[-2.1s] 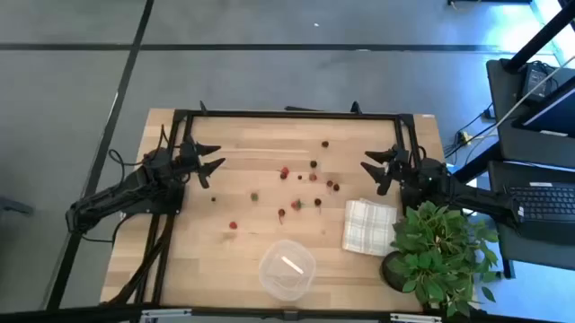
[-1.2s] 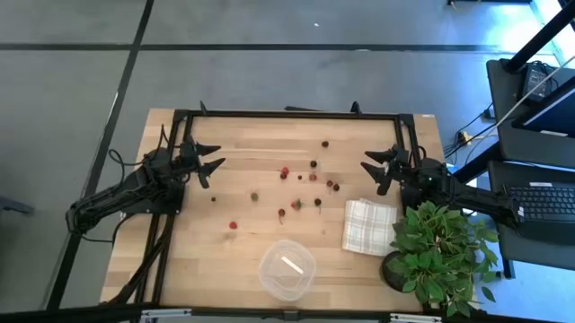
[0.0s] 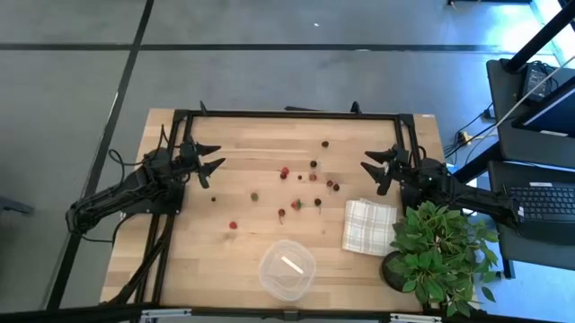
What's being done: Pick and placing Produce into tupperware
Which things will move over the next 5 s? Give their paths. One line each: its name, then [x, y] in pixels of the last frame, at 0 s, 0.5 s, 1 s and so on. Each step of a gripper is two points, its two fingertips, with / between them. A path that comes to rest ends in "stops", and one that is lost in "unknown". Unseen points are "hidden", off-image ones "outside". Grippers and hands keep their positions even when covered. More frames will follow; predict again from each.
robot's right gripper: [361, 163]/[365, 153] [361, 163]/[365, 153] [361, 163]/[365, 153] [361, 163]/[365, 153] [361, 163]/[365, 153] [361, 163]/[364, 153] [363, 162]/[365, 151] [352, 158]/[356, 146] [340, 168]/[345, 157] [340, 184]/[346, 172] [335, 188]/[340, 175]

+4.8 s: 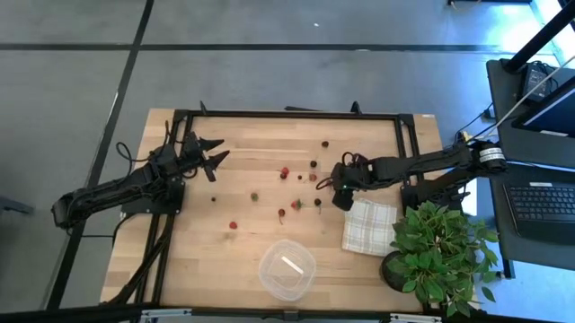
robot's right gripper: [337, 188]/[342, 176] [332, 188]/[337, 175] [330, 187]/[335, 174] [329, 188]/[335, 173] [314, 189]/[318, 169] [295, 199]/[294, 178] [288, 215]/[282, 198] [285, 222]/[277, 206] [285, 224]/[277, 208] [285, 224]/[278, 210] [284, 221]/[280, 213]

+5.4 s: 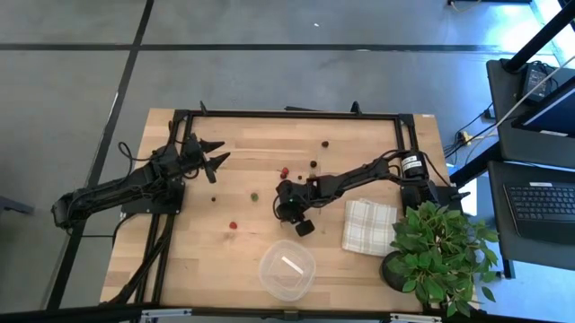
robot's right gripper: [283, 219]/[280, 214] [282, 207]/[281, 202] [278, 220]/[276, 215] [275, 244]/[273, 238] [280, 265]/[279, 259] [282, 265]/[281, 259] [288, 260]/[287, 254] [287, 261]/[287, 255] [288, 263]/[287, 255] stops

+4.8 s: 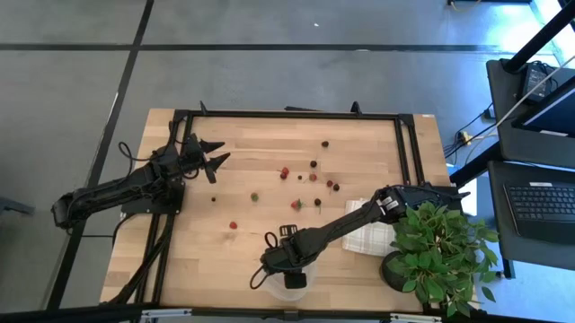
robot's right gripper: [288, 265]/[287, 253] [295, 247]/[295, 233] [302, 211]/[301, 199] [298, 205]/[297, 193] [296, 205]/[297, 194] [296, 208]/[297, 194] [292, 210]/[293, 193] [295, 213]/[295, 197] [299, 212]/[299, 199] [297, 211]/[297, 198] [295, 208]/[295, 201]

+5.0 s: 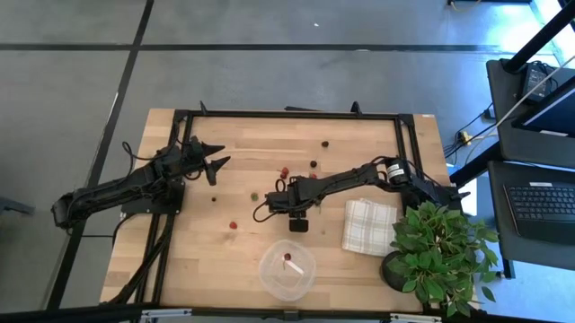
robot's left gripper: [225, 148]/[230, 157] [225, 148]/[230, 157] [227, 152]/[232, 161] [234, 186]/[230, 198] [234, 203]/[230, 216] [238, 213]/[236, 226] [238, 215]/[236, 228] [238, 215]/[236, 228] [237, 218]/[234, 231] [236, 219]/[232, 232] [235, 212]/[231, 225]
robot's right gripper: [295, 208]/[295, 201] [294, 209]/[295, 202] [284, 248]/[284, 239] [291, 261]/[292, 253] [289, 262]/[291, 254] [285, 265]/[286, 255] [285, 267]/[287, 253] [291, 250]/[292, 235] [301, 233]/[302, 217] [319, 223]/[319, 209] [318, 215]/[318, 201]

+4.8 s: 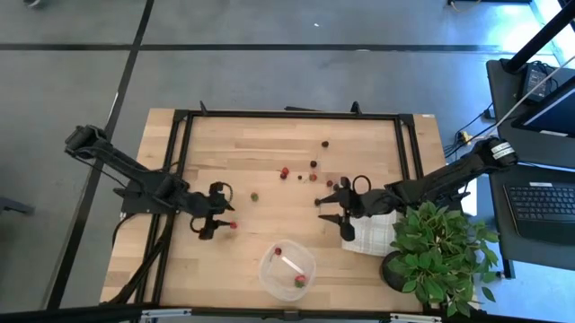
robot's left gripper: [234, 210]/[232, 223] [236, 220]/[231, 233] [236, 220]/[232, 232] [236, 220]/[233, 232] [235, 223]/[233, 228] [240, 224]/[238, 229] [258, 231]/[255, 237] [275, 248]/[271, 252] [282, 257]/[278, 261] stops

